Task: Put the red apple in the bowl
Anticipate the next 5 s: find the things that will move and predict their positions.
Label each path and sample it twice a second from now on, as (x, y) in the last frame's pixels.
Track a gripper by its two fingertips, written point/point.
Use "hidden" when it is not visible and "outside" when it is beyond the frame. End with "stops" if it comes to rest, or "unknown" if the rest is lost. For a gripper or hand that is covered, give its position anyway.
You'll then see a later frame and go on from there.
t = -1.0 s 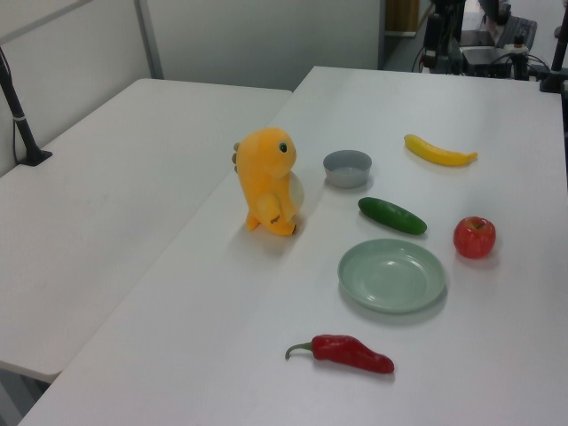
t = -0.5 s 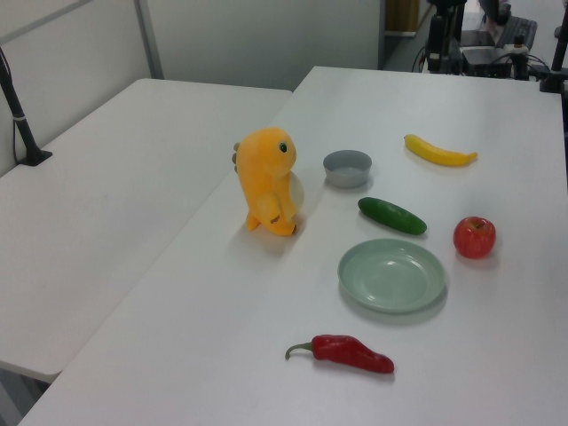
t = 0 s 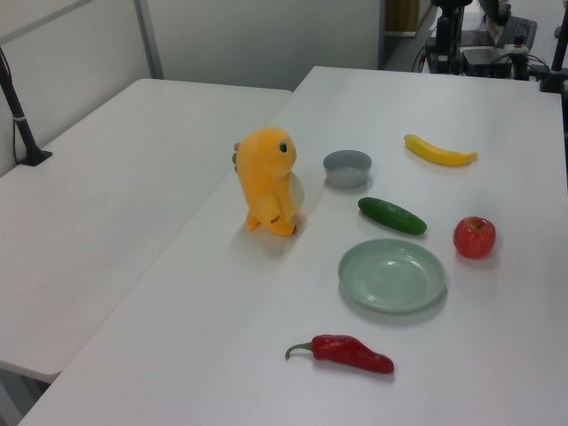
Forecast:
red apple: (474, 238) (474, 238) (474, 238) (474, 238) (474, 238) (474, 238) (474, 237) (473, 236) (472, 237) (464, 229) (416, 161)
gripper: (450, 57)/(442, 72) (449, 57)/(441, 72) (444, 67)/(437, 82) (458, 122)/(458, 141) (478, 165)/(484, 187) (471, 200)/(479, 223) (471, 210)/(482, 233) (469, 221)/(481, 244) (466, 226)/(478, 245) (460, 222)/(472, 241) (420, 152)/(424, 170)

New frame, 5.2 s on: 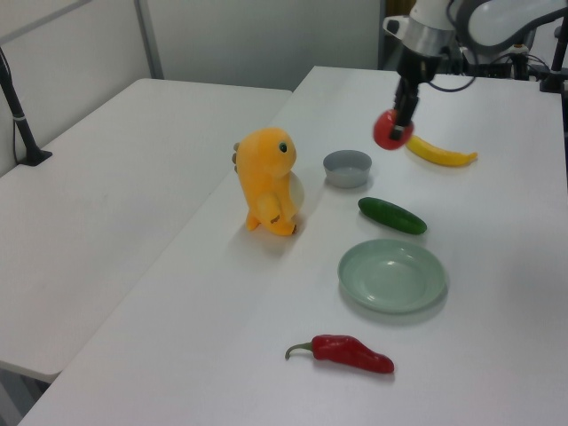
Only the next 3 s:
red apple: (393, 130) (356, 134) (351, 141) (349, 146) (346, 156) (342, 162) (342, 162)
gripper: (397, 123)/(397, 140) (354, 126)/(351, 143) (353, 129)/(351, 148) (350, 134)/(349, 154) (351, 131)/(350, 155) (360, 116)/(356, 140) (416, 92)/(412, 110)

